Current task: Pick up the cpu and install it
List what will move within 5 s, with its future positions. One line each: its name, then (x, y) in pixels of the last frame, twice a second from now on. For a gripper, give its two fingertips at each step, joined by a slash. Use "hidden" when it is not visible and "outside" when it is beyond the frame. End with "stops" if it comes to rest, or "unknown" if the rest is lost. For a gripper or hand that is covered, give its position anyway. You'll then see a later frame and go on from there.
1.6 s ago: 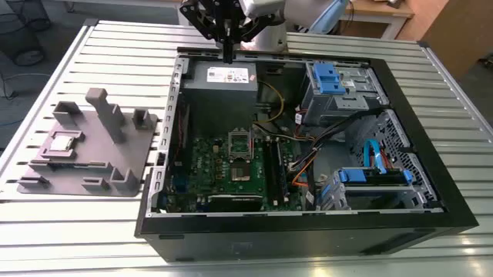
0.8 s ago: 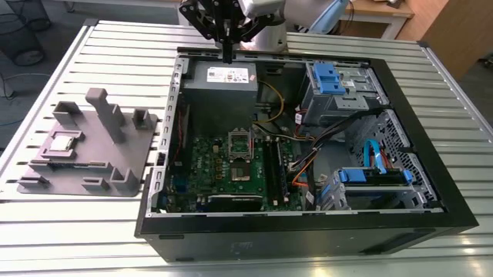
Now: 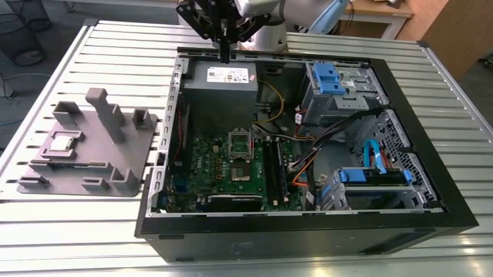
gripper: (226, 64)/(226, 64) (223, 64)/(223, 64) (221, 64)/(221, 64) (220, 64)/(219, 63) (220, 64)/(219, 63) (219, 63)/(218, 63) (215, 63)/(215, 63) (211, 63)/(210, 63) (205, 63)/(205, 63) stops

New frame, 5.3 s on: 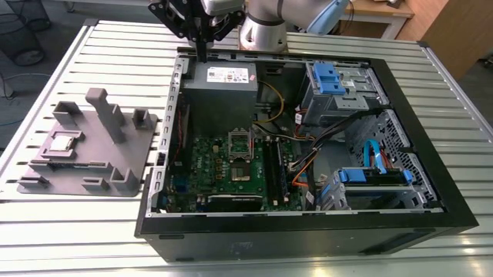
gripper: (204, 63)/(204, 63) (201, 63)/(201, 63) (196, 63)/(196, 63) (191, 63)/(190, 63) (188, 63)/(188, 63) (188, 63)/(187, 63) (187, 63)/(187, 63) (184, 63)/(184, 63) (181, 63)/(180, 63) stops

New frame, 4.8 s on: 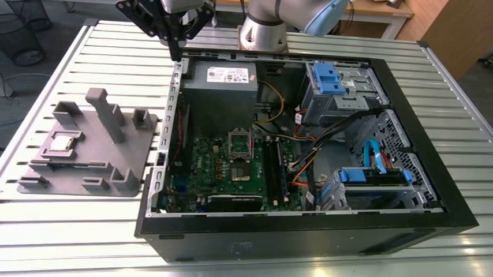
gripper: (179, 63)/(178, 63) (178, 63)/(178, 63) (178, 63)/(177, 63) (176, 63)/(176, 63) (173, 63)/(172, 63) (167, 63)/(167, 63) (161, 63)/(160, 63) (153, 63)/(153, 63) (146, 63)/(145, 63) (140, 64)/(139, 64) (134, 64)/(134, 64)

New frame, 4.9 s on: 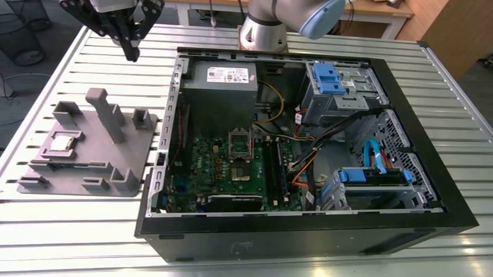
gripper: (135, 64)/(135, 64) (129, 64)/(129, 64) (123, 65)/(123, 65) (118, 65)/(118, 65) (116, 65)/(115, 65) (115, 65)/(115, 65) (115, 65)/(115, 65) (111, 66)/(110, 66) (105, 66)/(104, 66) (97, 67)/(97, 67) (92, 68)/(91, 68)

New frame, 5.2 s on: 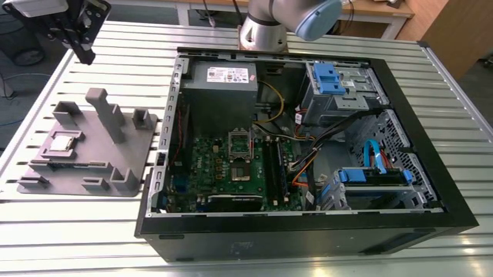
gripper: (90, 68)/(90, 68) (88, 70)/(87, 70) (86, 72)/(86, 72) (85, 74)/(84, 74) (84, 75)/(83, 75) (83, 76)/(83, 76) (81, 78)/(80, 78) (76, 79)/(76, 79) (71, 81)/(71, 81) (67, 83)/(66, 83) (63, 86)/(63, 86)

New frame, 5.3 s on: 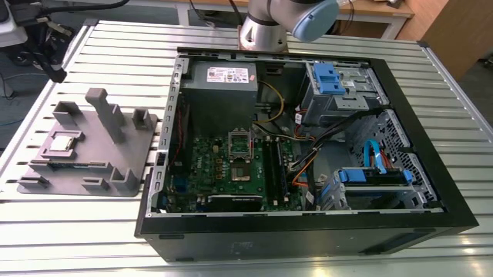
gripper: (62, 88)/(62, 88) (59, 90)/(59, 90) (57, 93)/(57, 93) (56, 95)/(55, 95) (55, 96)/(55, 96) (55, 96)/(55, 96) (55, 96)/(55, 96) (54, 97)/(53, 97) (49, 99)/(49, 99) (47, 102)/(47, 102) (46, 107)/(45, 107)

